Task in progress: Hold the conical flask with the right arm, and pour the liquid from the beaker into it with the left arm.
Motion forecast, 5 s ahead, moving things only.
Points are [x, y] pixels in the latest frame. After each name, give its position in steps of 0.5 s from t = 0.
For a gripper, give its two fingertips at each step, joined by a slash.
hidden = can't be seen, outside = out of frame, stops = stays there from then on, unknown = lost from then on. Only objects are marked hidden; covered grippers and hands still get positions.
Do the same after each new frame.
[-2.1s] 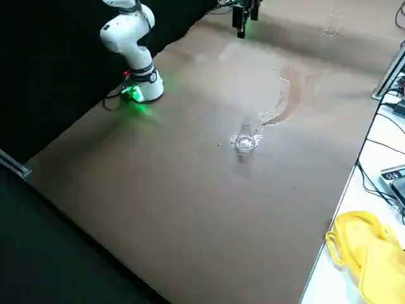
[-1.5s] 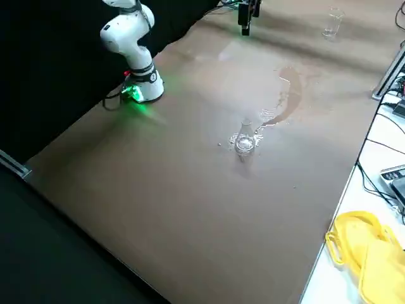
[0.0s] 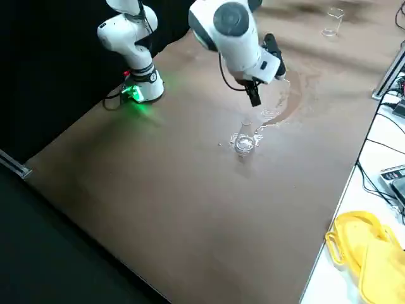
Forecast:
glass conical flask: [246, 137] [246, 137] [246, 137] [246, 137] [246, 137] [246, 137] [250, 135] [261, 129] [273, 117] [287, 90] [296, 70]
clear glass beaker: [333, 23] [333, 23] [334, 24] [334, 25] [335, 26] [335, 27] [335, 28] [335, 29] [335, 28] [340, 22] [338, 15]
left gripper: [256, 105]/[261, 83] [255, 114]/[254, 97] [255, 124]/[248, 111] [254, 134]/[242, 124] [253, 132]/[242, 125] [252, 131]/[243, 125] [256, 127]/[248, 122] [269, 119]/[260, 115] [281, 107]/[273, 103] [295, 81]/[287, 77] [303, 61]/[296, 57]
right gripper: outside outside outside [346, 23]/[328, 19] [346, 25]/[328, 22] [345, 27]/[327, 24] [345, 29]/[327, 26] [344, 30]/[327, 27] [344, 29]/[328, 25] [348, 24]/[333, 19] [347, 18]/[333, 12]

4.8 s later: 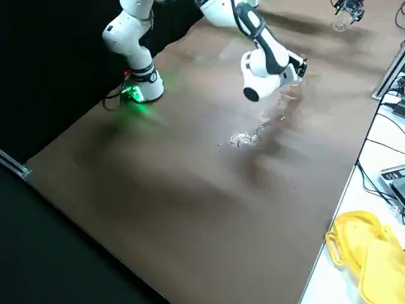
glass conical flask: [296, 74] [298, 63] [300, 52] [298, 51] [296, 53] [294, 55] stops
clear glass beaker: [342, 18] [333, 11] [323, 4] [316, 1] [311, 0] [306, 1] [302, 5] [297, 9] [297, 13] [298, 16] [299, 18]
left gripper: [302, 65]/[295, 61] [305, 55]/[297, 51] [307, 44]/[300, 40] [305, 43]/[298, 39] [303, 44]/[296, 40] [301, 46]/[294, 42] stops
right gripper: [351, 21]/[337, 15] [341, 14]/[328, 8] [331, 8]/[319, 2] [324, 6]/[314, 0] [317, 6]/[308, 1] [311, 8]/[303, 2] [306, 12]/[301, 3] [302, 15]/[299, 3] [302, 20]/[298, 6] [303, 23]/[297, 8] [303, 25]/[297, 10]

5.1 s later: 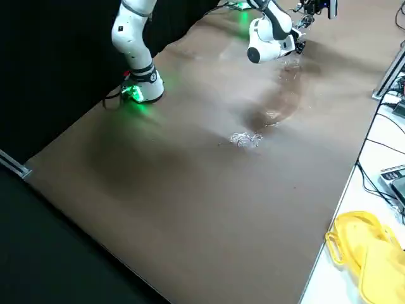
glass conical flask: [292, 57] [292, 57] [292, 57] [292, 57] [292, 58] [293, 58] [293, 58] [293, 58] [295, 63] [296, 83] [290, 101]
clear glass beaker: [299, 18] [299, 18] [299, 18] [298, 18] [298, 18] [298, 16] [299, 14] [301, 12] [314, 9] [319, 18] [323, 24]
left gripper: [300, 48]/[293, 44] [300, 48]/[293, 44] [300, 48]/[293, 44] [300, 48]/[293, 44] [300, 48]/[293, 44] [300, 48]/[293, 44] [300, 48]/[293, 44] [301, 49]/[294, 45] [302, 53]/[296, 49] [304, 73]/[297, 69] [296, 91]/[290, 87]
right gripper: [303, 25]/[297, 10] [303, 25]/[297, 11] [303, 25]/[296, 11] [303, 24]/[296, 11] [302, 24]/[296, 11] [303, 22]/[296, 8] [304, 21]/[297, 6] [308, 19]/[300, 4] [321, 15]/[309, 4] [327, 22]/[314, 13] [331, 27]/[317, 19]

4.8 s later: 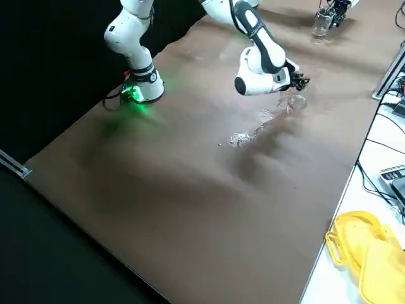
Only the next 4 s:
glass conical flask: [297, 95] [278, 110] [259, 126] [246, 136] stops
left gripper: [304, 85]/[298, 80] [284, 101]/[278, 96] [265, 118]/[258, 112] [251, 132]/[244, 125] [251, 141]/[240, 130] [260, 135]/[250, 120] [276, 113]/[272, 94] [271, 82]/[273, 63] [266, 52]/[274, 32]

